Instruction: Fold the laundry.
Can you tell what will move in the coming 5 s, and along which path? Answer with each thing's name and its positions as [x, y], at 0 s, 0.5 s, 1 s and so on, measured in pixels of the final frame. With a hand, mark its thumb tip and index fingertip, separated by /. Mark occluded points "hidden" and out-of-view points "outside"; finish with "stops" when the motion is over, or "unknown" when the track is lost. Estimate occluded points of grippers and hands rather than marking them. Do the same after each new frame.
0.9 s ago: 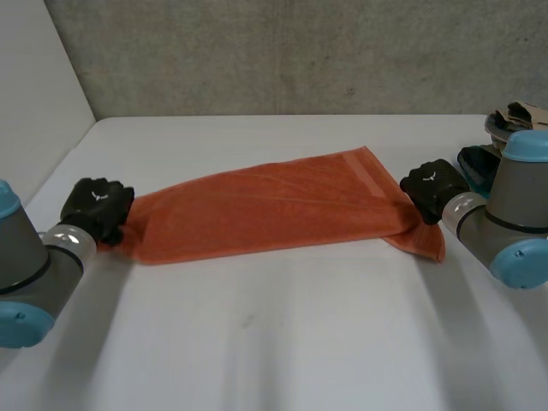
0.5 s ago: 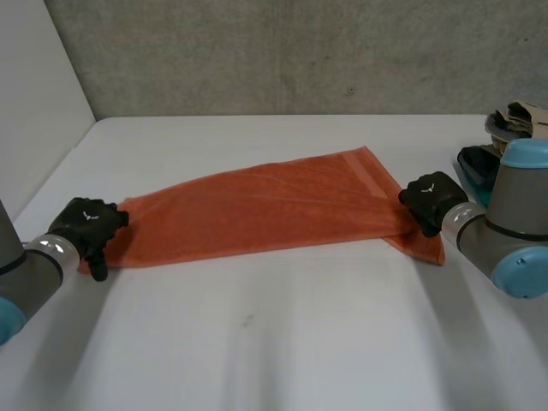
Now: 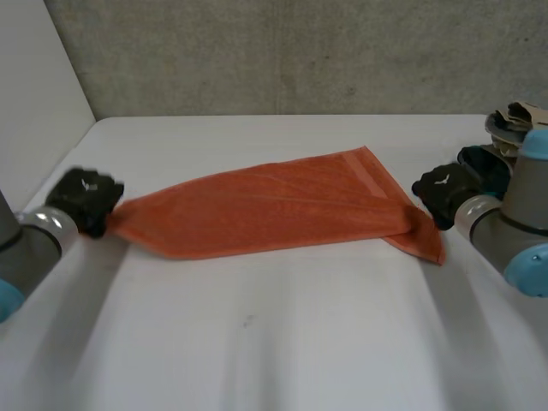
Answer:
orange towel: [277, 208] [265, 217] [274, 221] [283, 225] [283, 225] [285, 223] [282, 216] [277, 206] [271, 197] [271, 222] [271, 242]
left gloved robot hand: [99, 233]/[114, 211] [105, 172]/[113, 153] [104, 213]/[126, 179] [102, 253]/[139, 205] [104, 292]/[147, 246] [127, 273]/[161, 243] [139, 231]/[158, 209] [135, 197]/[141, 174] [130, 164]/[123, 139] [135, 192]/[132, 168] [139, 213]/[139, 191]
right gloved robot hand: [444, 227]/[416, 192] [456, 206]/[431, 169] [444, 229]/[417, 191] [431, 251]/[404, 212] [431, 254]/[403, 214] [434, 257]/[407, 217] [441, 232]/[417, 197] [447, 187]/[430, 160] [454, 142]/[443, 124] [455, 226]/[431, 186] [453, 308]/[413, 249]

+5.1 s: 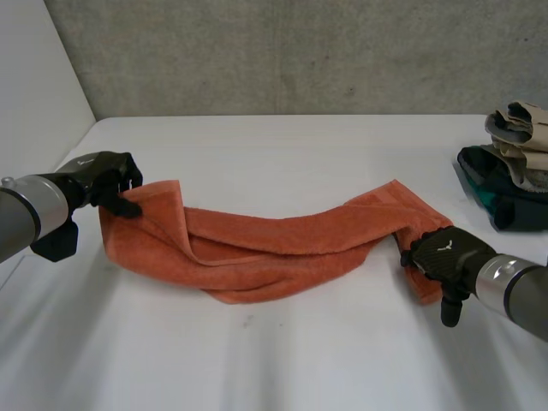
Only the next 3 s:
orange towel: [271, 242] [274, 240] [278, 231] [278, 212] [279, 194] [281, 192] [293, 264]
left gloved robot hand: [139, 212]/[139, 190] [129, 210]/[129, 188] [114, 211]/[115, 190] [116, 217]/[120, 195] [117, 222]/[126, 201] [110, 236]/[132, 206] [70, 301]/[95, 277]
right gloved robot hand: [450, 323]/[404, 263] [465, 268]/[447, 243] [491, 227]/[484, 215] [467, 228]/[457, 214] [442, 229]/[429, 213] [434, 239]/[420, 222] [498, 321]/[472, 307]

